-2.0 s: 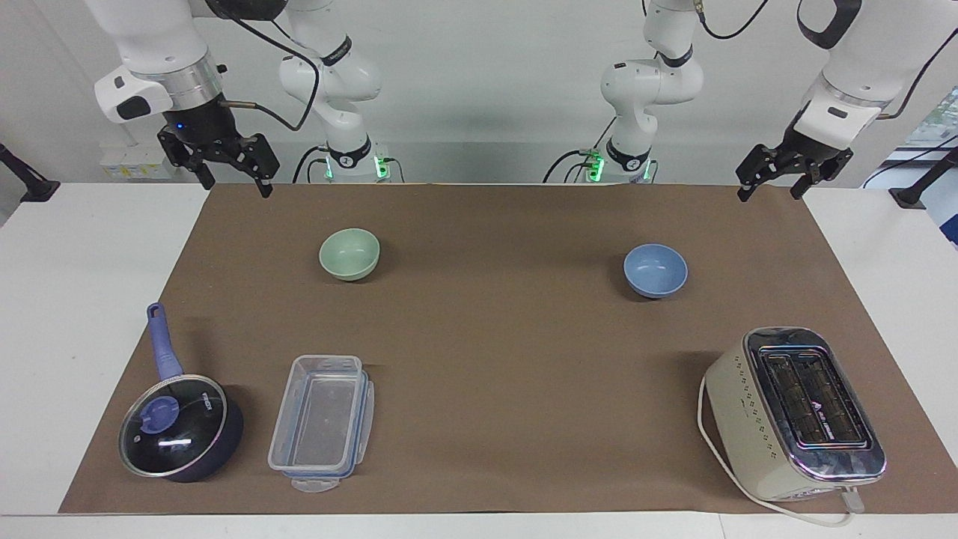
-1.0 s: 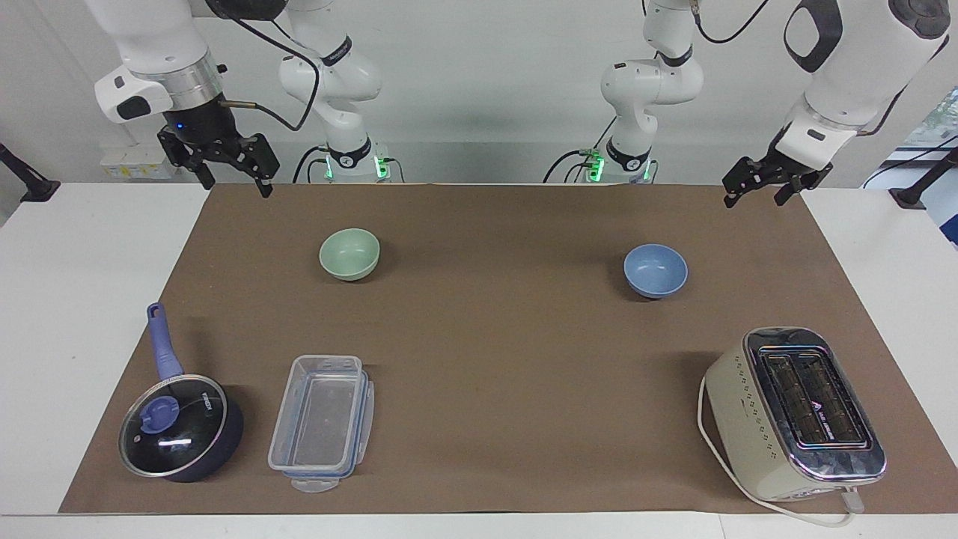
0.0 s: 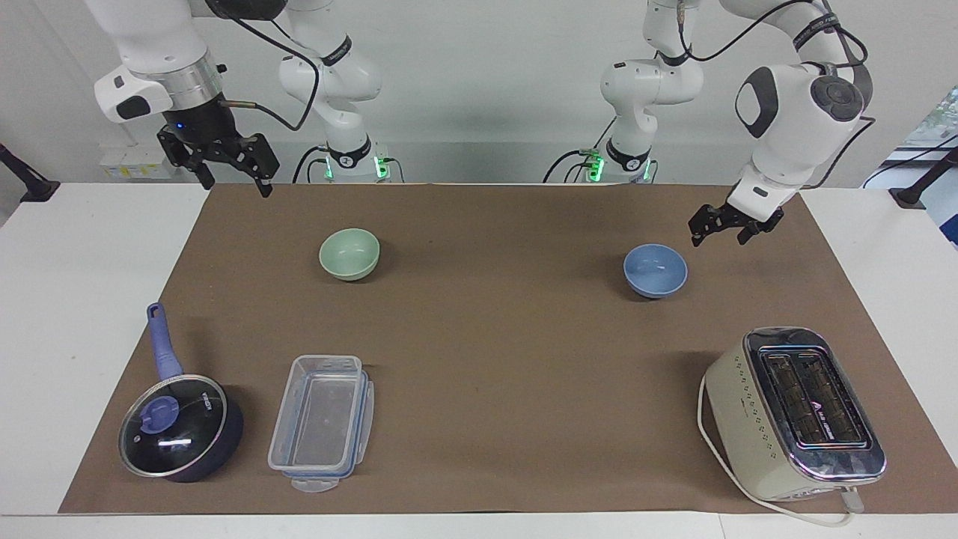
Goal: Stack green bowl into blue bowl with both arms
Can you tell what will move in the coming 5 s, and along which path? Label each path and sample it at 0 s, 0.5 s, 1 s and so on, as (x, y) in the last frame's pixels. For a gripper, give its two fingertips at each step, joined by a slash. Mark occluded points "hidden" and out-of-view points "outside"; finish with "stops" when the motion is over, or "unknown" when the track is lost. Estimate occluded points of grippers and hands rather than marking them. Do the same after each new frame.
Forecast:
blue bowl: (656, 271) (656, 271) (656, 271) (655, 271) (646, 272) (657, 264) (659, 253) (626, 245) (562, 243) (513, 244) (515, 251)
robot's left gripper: (699, 243)/(741, 241) (677, 256)/(718, 255) (656, 266)/(693, 265) (651, 275)/(680, 273) (664, 278)/(670, 278) (680, 269)/(684, 269) (688, 255)/(693, 255) (650, 253)/(655, 253) (584, 250)/(588, 251) (536, 253)/(540, 253) (522, 256)/(539, 257)

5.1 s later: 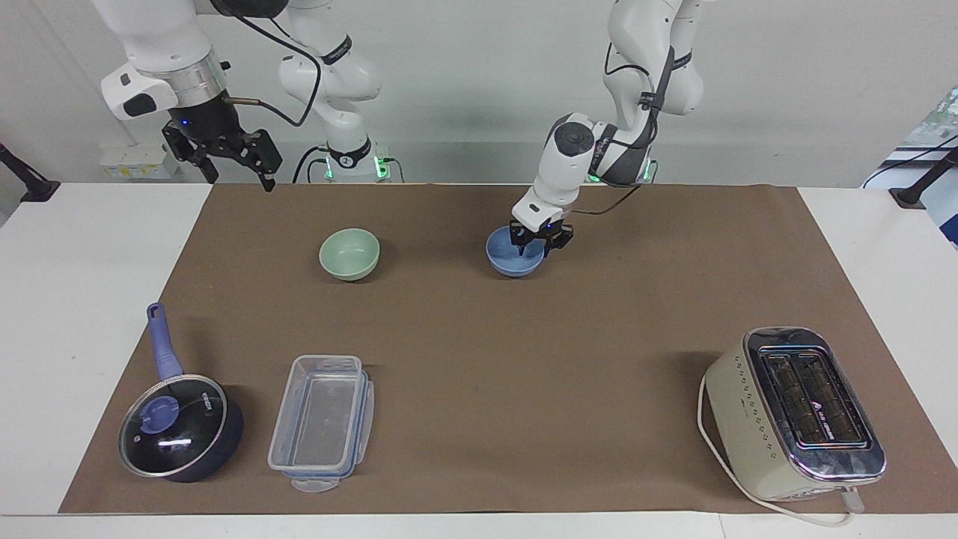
green bowl: (349, 255) (349, 255) (349, 255) (349, 255) (349, 255) (349, 255) (349, 255) (351, 255) (358, 256) (406, 241) (472, 230)
robot's left gripper: (521, 256)/(543, 257) (541, 261)/(579, 260) (615, 272)/(656, 272) (697, 254)/(742, 256) (737, 217)/(790, 219) stops
robot's right gripper: (216, 179)/(269, 187) (212, 179)/(265, 187) (212, 179)/(264, 188) (227, 189)/(277, 196) (265, 223)/(309, 228) (301, 245)/(339, 249) (309, 253)/(345, 257) (318, 257)/(341, 259) (328, 256)/(330, 256) (373, 245)/(375, 244) (448, 229)/(451, 228)

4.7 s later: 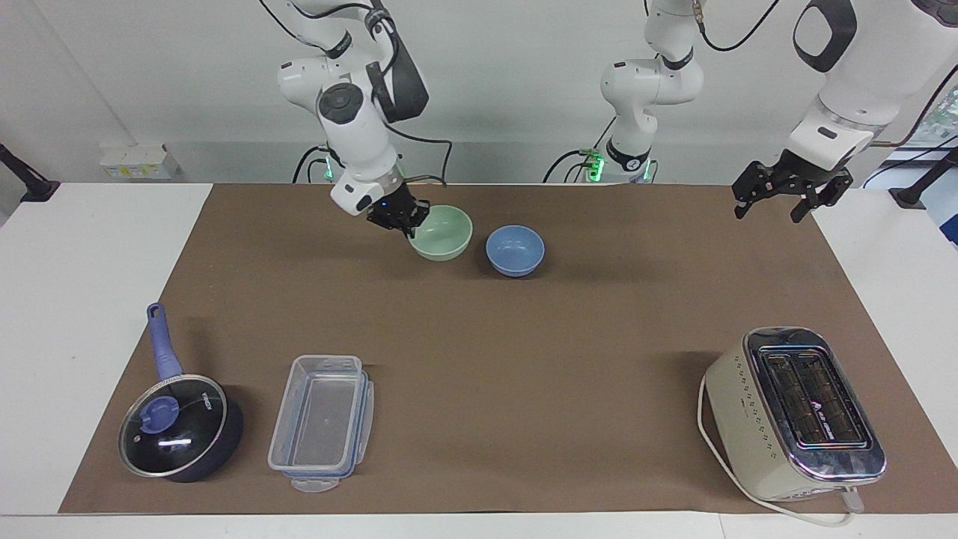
green bowl: (440, 232) (496, 228) (507, 233) (515, 238) (519, 241) (519, 242) (520, 241) (519, 240) (516, 245) stops
robot's right gripper: (409, 236)/(411, 236) (465, 232)/(467, 232) (486, 236)/(488, 236) (485, 241)/(487, 241) (490, 245)/(492, 244) (491, 247)/(493, 247) (491, 246)/(493, 246) (490, 244)/(492, 243) (487, 245)/(491, 244) (470, 244)/(489, 242) (374, 244)/(408, 244)

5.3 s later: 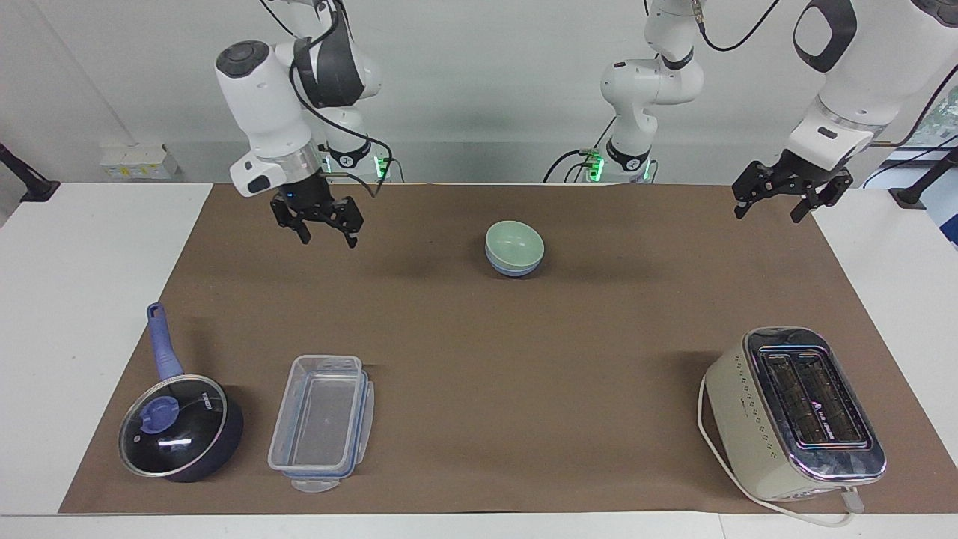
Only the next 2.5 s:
robot's right gripper: (308, 241)/(351, 244) (227, 188)/(277, 194) (217, 175)/(271, 182) (227, 175)/(281, 181) (235, 174)/(289, 180) (236, 173)/(289, 179)

